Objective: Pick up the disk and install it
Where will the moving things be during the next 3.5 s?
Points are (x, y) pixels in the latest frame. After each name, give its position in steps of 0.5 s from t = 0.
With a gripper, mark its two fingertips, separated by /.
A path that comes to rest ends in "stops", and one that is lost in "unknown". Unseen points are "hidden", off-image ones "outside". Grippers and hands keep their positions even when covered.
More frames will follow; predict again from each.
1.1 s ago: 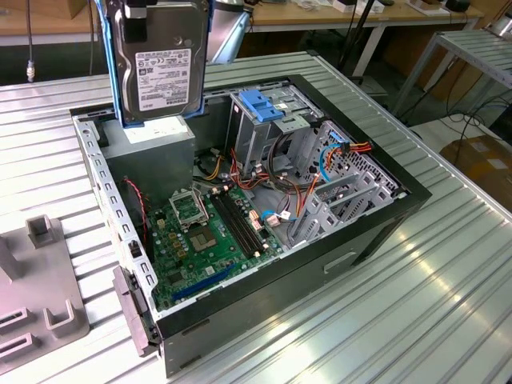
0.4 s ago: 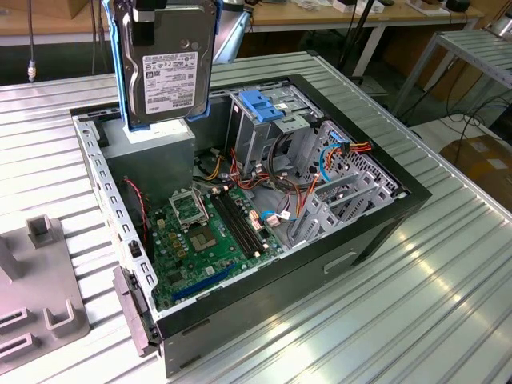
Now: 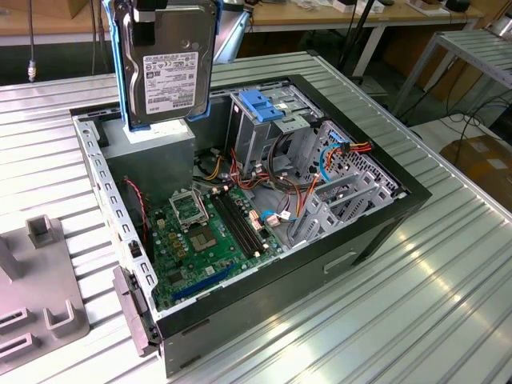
hard disk in blue caddy: (164, 59) (164, 59) (166, 62) (170, 67) (175, 74) (182, 82) (192, 90) (202, 96)
gripper: (139, 31)/(148, 45) (139, 31)/(148, 45) (140, 33)/(149, 47) (144, 38)/(153, 52) (148, 44)/(158, 59) (154, 52)/(164, 68) (164, 65)/(175, 81) (180, 69)/(191, 85)

